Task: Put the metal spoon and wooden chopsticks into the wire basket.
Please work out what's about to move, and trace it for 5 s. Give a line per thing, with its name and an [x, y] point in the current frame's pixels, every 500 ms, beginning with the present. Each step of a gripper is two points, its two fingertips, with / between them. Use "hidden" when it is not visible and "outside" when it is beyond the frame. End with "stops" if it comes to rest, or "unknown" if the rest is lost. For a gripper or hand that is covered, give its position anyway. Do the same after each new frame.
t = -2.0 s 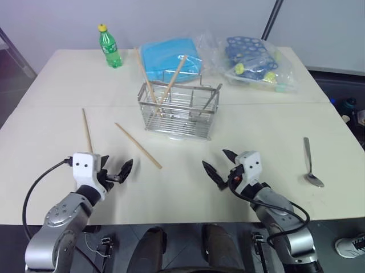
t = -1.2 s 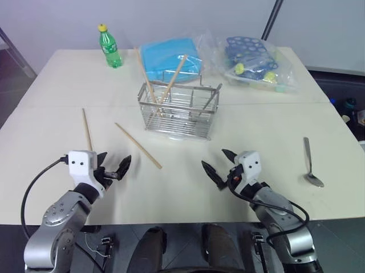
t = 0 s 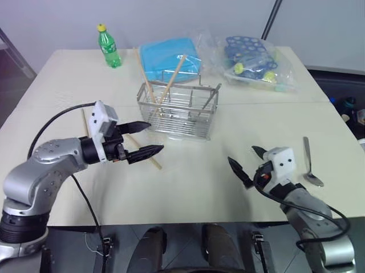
metal spoon: [311, 164] [311, 164] [311, 164] [311, 164] [311, 164] [311, 164] [308, 163] [302, 156] [282, 128] [240, 85] [198, 41]
left gripper: [152, 125]/[164, 146] [169, 133]/[174, 158] [174, 135]/[178, 160] [176, 132]/[182, 158] [179, 128]/[185, 155] [181, 127]/[186, 155] [182, 132]/[185, 160] [181, 132]/[184, 160] [173, 127]/[179, 154] [158, 113]/[169, 138] [143, 100]/[159, 122]
right gripper: [228, 156]/[252, 146] [257, 143]/[287, 140] [288, 145]/[319, 140] [292, 145]/[322, 140] [289, 147]/[319, 143] [288, 153]/[317, 150] [292, 153]/[311, 151] [297, 149]/[301, 148] [278, 122]/[282, 121] [236, 75]/[241, 74] [194, 29]/[200, 28]

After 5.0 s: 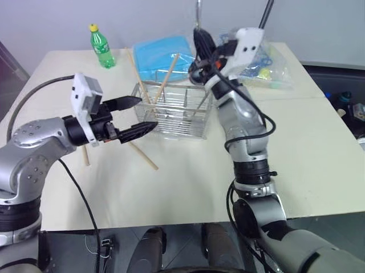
metal spoon: [198, 41] [193, 51] [191, 61] [193, 79] [193, 107] [195, 107] [199, 107] [200, 107] [201, 108] stops
wooden chopstick: [134, 147] [133, 147] [133, 147] [133, 147] [133, 147] [135, 146] [139, 146] [139, 145] [140, 145] stops
wooden chopstick: [83, 138] [82, 139] [82, 139] [82, 139] [82, 139] [84, 138] [88, 135] [89, 135] [90, 134] [92, 134] [93, 133]
left gripper: [143, 100]/[159, 122] [130, 94]/[152, 113] [128, 89]/[152, 106] [123, 84]/[147, 100] [108, 81]/[133, 96] [104, 102]/[129, 109] [106, 119]/[133, 121] [96, 129]/[128, 125] [96, 140]/[129, 131] [98, 143]/[129, 134] [100, 144]/[130, 135]
right gripper: [194, 29]/[200, 28] [189, 46]/[194, 46] [188, 56]/[192, 56] [188, 51]/[204, 47] [193, 36]/[225, 27] [203, 107]/[226, 90] [224, 163]/[233, 133] [224, 174]/[230, 142] [228, 174]/[233, 143] [230, 161]/[240, 136] [231, 153]/[244, 131]

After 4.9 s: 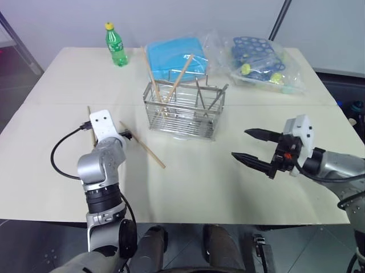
wooden chopstick: [143, 144] [143, 145] [143, 146] [143, 146] [143, 146] [143, 146] [132, 152] [97, 112] [120, 78] [142, 44] [156, 28]
left gripper: [100, 146]/[130, 136] [99, 138]/[130, 128] [97, 131]/[129, 119] [107, 137]/[138, 125] [114, 142]/[144, 131] [118, 140]/[140, 133] [125, 141]/[130, 140] [89, 98]/[93, 97] [113, 60]/[117, 60] [137, 23]/[142, 22] [151, 0]/[156, 0]
right gripper: [231, 153]/[244, 131] [232, 152]/[245, 131] [233, 152]/[246, 131] [234, 149]/[249, 129] [237, 148]/[252, 128] [236, 150]/[250, 129] [234, 147]/[249, 125] [233, 147]/[248, 125] [225, 143]/[243, 122] [217, 140]/[238, 119] [212, 137]/[235, 117]

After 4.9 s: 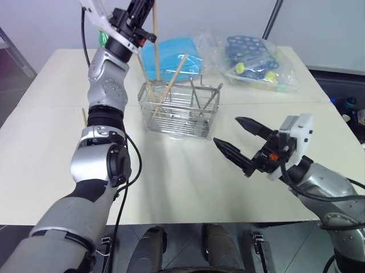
wooden chopstick: [156, 25] [156, 38] [160, 52] [162, 75] [162, 80] stops
left gripper: [151, 0]/[156, 0] [152, 0]/[157, 1] [160, 33]/[164, 34] [151, 31]/[169, 36] [67, 30]/[98, 27] [38, 102]/[75, 92] [49, 132]/[84, 122] [60, 142]/[92, 132] [64, 139]/[95, 130] [68, 137]/[99, 129] [70, 138]/[100, 130]
right gripper: [213, 138]/[235, 118] [210, 134]/[233, 114] [211, 129]/[233, 109] [211, 131]/[232, 111] [209, 137]/[226, 113] [211, 155]/[222, 130] [209, 162]/[217, 134] [206, 164]/[213, 134] [205, 167]/[212, 135] [204, 165]/[212, 134] [205, 162]/[213, 131]

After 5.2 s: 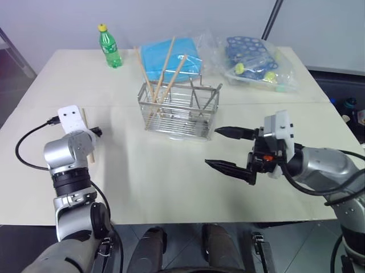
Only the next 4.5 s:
wooden chopstick: [88, 135] [85, 136] [75, 130] [104, 35] [143, 10] [152, 45] [156, 50] [161, 55] [158, 70] [157, 76]
left gripper: [69, 139]/[99, 131] [79, 136]/[87, 134] [72, 129]/[76, 128] [103, 31]/[107, 31] [141, 0]/[146, 0] [152, 25]/[156, 26] [154, 44]/[159, 45] [155, 58]/[163, 60] [137, 49]/[157, 57] [121, 77]/[145, 87]
right gripper: [205, 160]/[214, 130] [205, 158]/[215, 128] [207, 159]/[217, 130] [208, 137]/[225, 113] [209, 135]/[229, 113] [208, 134]/[229, 112] [206, 133]/[226, 110] [204, 131]/[224, 109] [206, 132]/[224, 109] [209, 135]/[228, 115]

